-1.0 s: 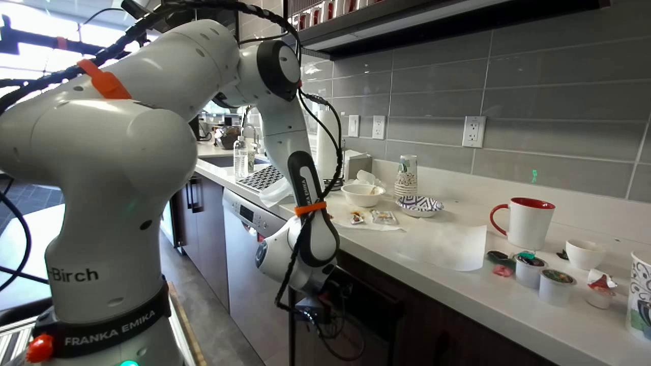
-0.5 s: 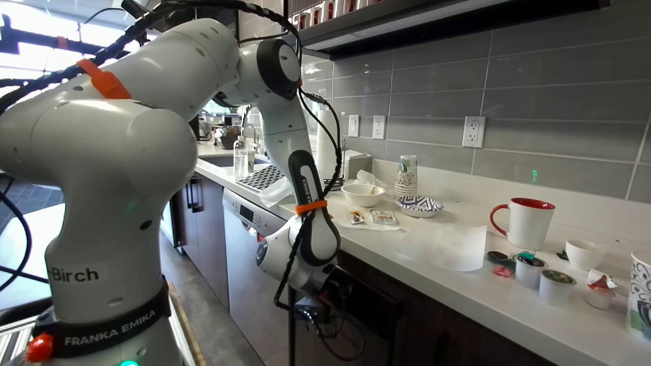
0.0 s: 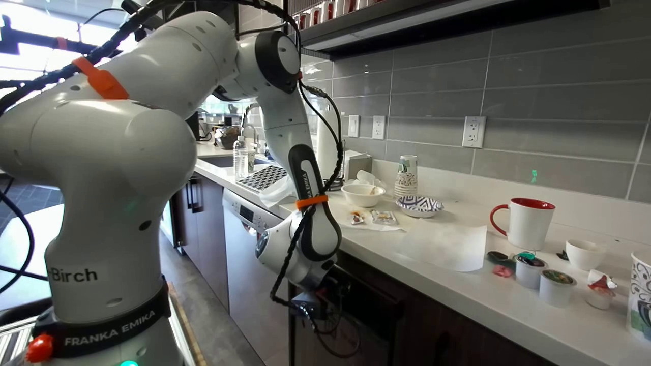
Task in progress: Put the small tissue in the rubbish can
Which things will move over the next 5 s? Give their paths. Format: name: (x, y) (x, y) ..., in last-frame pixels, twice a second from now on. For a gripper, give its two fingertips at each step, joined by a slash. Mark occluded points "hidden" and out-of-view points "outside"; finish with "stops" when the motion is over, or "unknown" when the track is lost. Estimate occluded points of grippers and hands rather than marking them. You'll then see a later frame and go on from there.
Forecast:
gripper: (366, 300)/(347, 298) (366, 299)/(346, 295) (363, 299)/(343, 292) (354, 298)/(333, 288) (337, 291)/(317, 279) (317, 293)/(298, 277) (284, 300)/(267, 280) (255, 328)/(239, 307) (271, 311)/(255, 295) (300, 270)/(281, 261) (318, 247)/(298, 243)

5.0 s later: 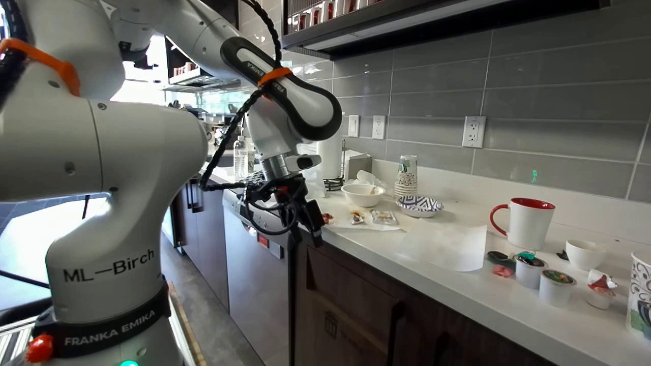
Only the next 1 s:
gripper: (318, 247)/(298, 243) (331, 226)/(312, 225) (337, 217)/(318, 217)

